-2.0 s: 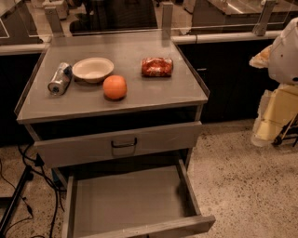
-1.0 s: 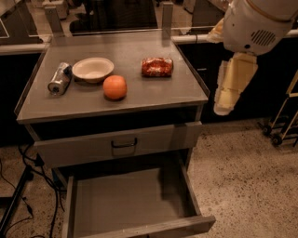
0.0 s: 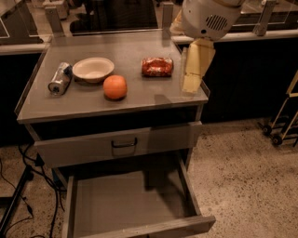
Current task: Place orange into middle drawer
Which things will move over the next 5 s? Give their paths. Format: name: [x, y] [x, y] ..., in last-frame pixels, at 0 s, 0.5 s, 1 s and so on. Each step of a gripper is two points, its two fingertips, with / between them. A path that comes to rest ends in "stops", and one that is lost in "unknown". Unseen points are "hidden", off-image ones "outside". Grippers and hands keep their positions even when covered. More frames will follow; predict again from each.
robot gripper: [188, 93]/[172, 30] [168, 97]/[159, 36] [149, 94]/[148, 39] [135, 89]/[137, 39] [122, 83]/[126, 38] [122, 83]/[126, 40] [121, 84]/[127, 43] [118, 85]/[123, 46] [115, 88]/[120, 49] [111, 92]/[117, 53] [108, 95]/[115, 57]

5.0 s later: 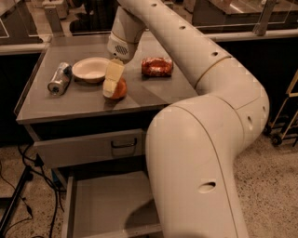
orange: [115, 87] [115, 87] [115, 87] [115, 86] [116, 84] [119, 82] [127, 79] [132, 87] [135, 104] [137, 127] [137, 137]
robot gripper: [108, 95]/[115, 57] [111, 98]/[118, 62] [112, 99]/[119, 64] [113, 95]/[117, 76] [113, 93]/[117, 76] [116, 92]/[120, 74] [125, 91]/[129, 69] [130, 100]/[133, 77] [133, 118]/[136, 93] [135, 141]/[137, 115] [135, 151]/[137, 125]

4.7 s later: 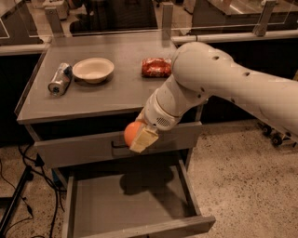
orange: [137, 135] [137, 138] [134, 153] [130, 174] [129, 184] [127, 192] [125, 199] [125, 204] [123, 211] [123, 217] [127, 217]
robot gripper: [135, 149]/[137, 123] [134, 152]/[137, 126] [131, 168]/[134, 143] [128, 188]/[130, 164] [126, 198]/[128, 174] [124, 207]/[127, 183] [121, 213]/[125, 191] [120, 217]/[124, 196] [118, 222]/[122, 203] [117, 228]/[122, 209] [122, 225]/[126, 208]

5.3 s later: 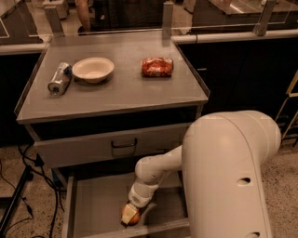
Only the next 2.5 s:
robot gripper: [125, 222]/[130, 206] [126, 219]/[131, 203] [127, 218]/[132, 202] [126, 219]/[131, 203] [126, 219]/[131, 202] [127, 219]/[132, 200]

